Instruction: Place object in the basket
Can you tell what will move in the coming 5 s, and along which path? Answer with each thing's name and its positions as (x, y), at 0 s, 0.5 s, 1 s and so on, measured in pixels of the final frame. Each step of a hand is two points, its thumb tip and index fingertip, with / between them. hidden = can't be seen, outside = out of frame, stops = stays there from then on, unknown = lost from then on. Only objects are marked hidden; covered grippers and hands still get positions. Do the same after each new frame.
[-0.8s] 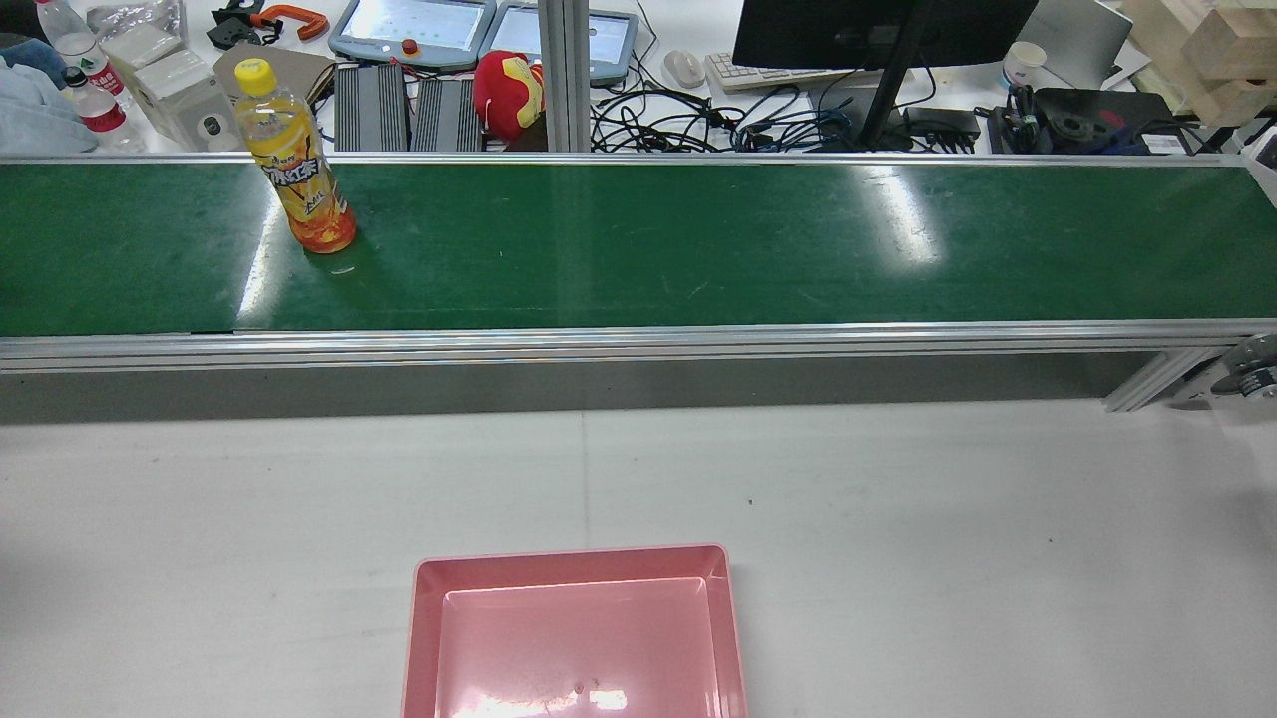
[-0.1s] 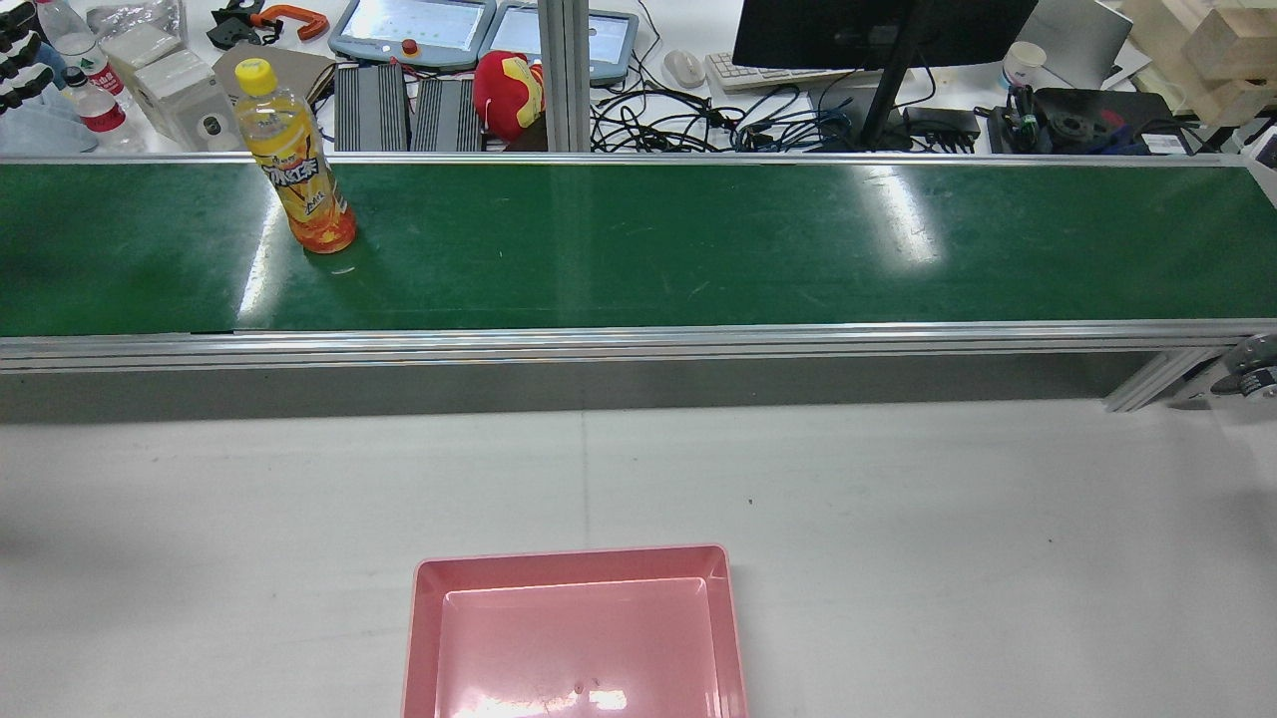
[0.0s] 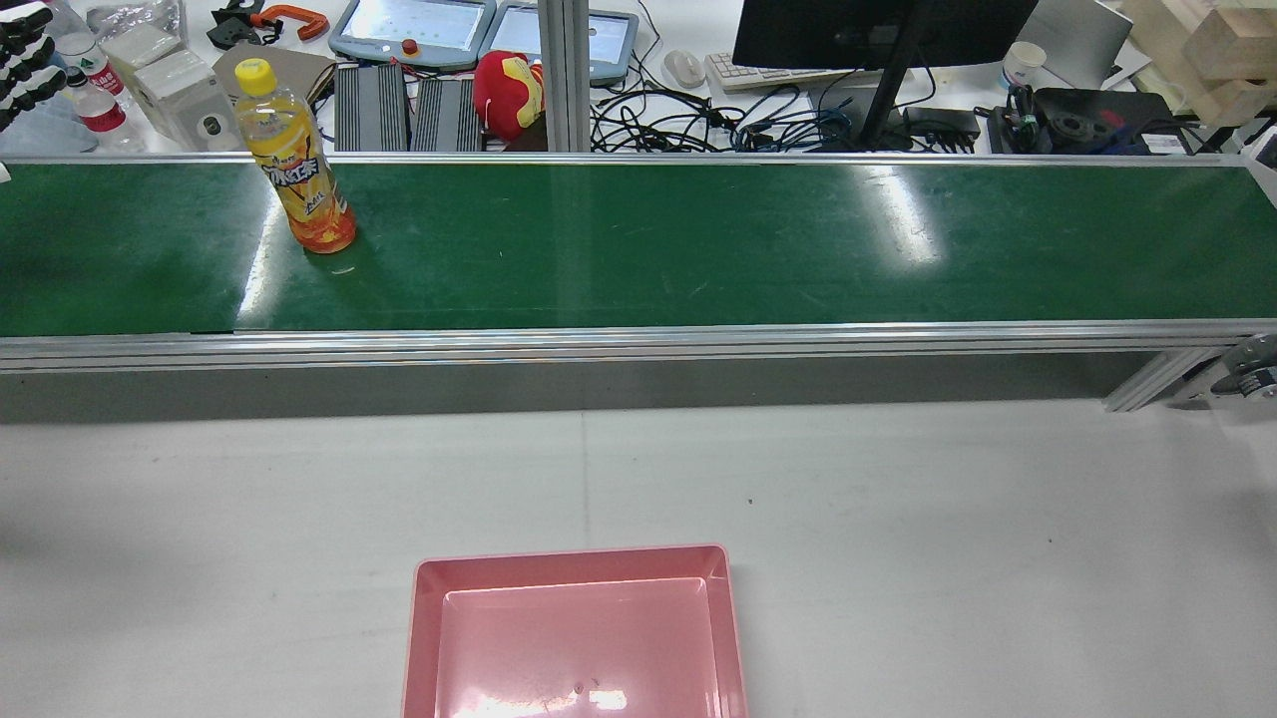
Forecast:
orange drink bottle with yellow cap: (297, 166) (297, 166) (297, 166) (297, 166) (293, 168) (288, 171) (284, 173) (312, 169) (383, 214) (495, 365) (600, 537)
black and white robot hand: (8, 175)/(50, 14) (126, 207)/(152, 51) (214, 207)/(240, 58) (242, 207)/(260, 65) (272, 209)/(290, 95) (302, 210)/(320, 127) (332, 211)/(350, 158) (357, 182)/(356, 159) (429, 230)/(431, 206) (541, 389)/(543, 362) (642, 569)/(646, 539)

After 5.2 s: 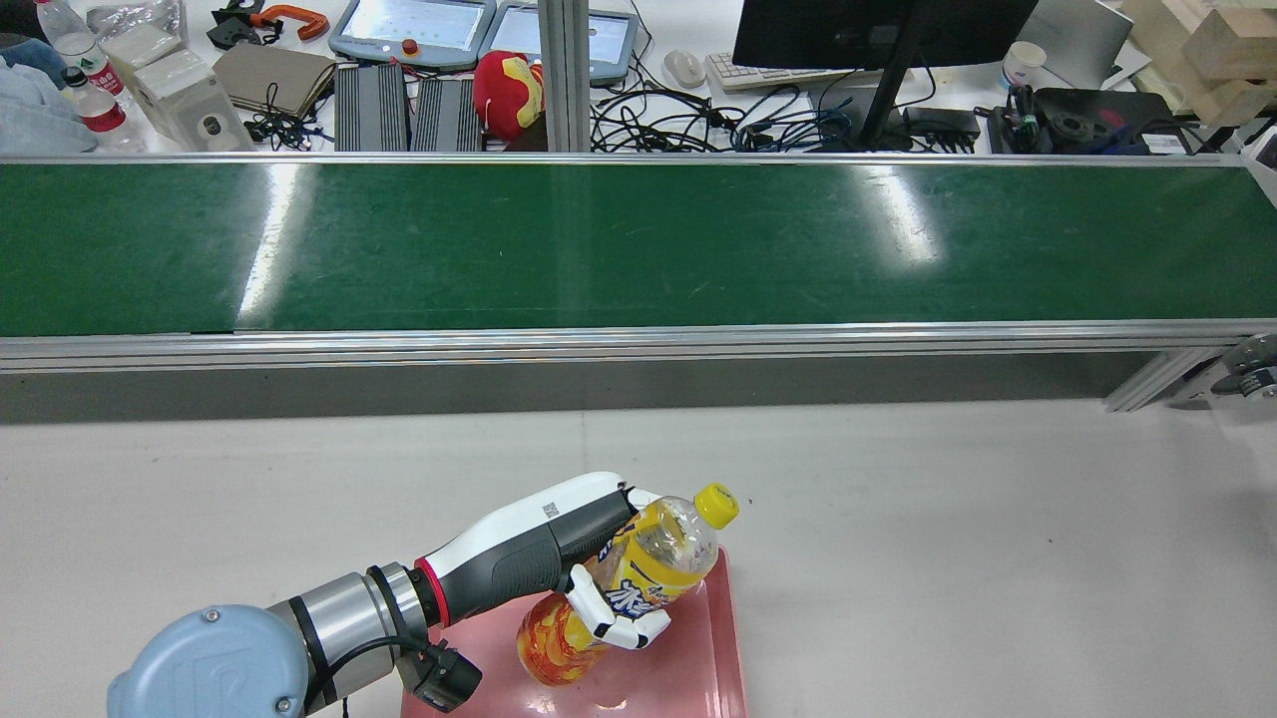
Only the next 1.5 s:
orange drink bottle with yellow cap: (625, 586) (621, 597) (528, 629) (501, 638)
black and white robot hand: (664, 620)/(674, 586) (635, 672)/(692, 541) (613, 604)/(680, 463) (607, 525)/(666, 431)

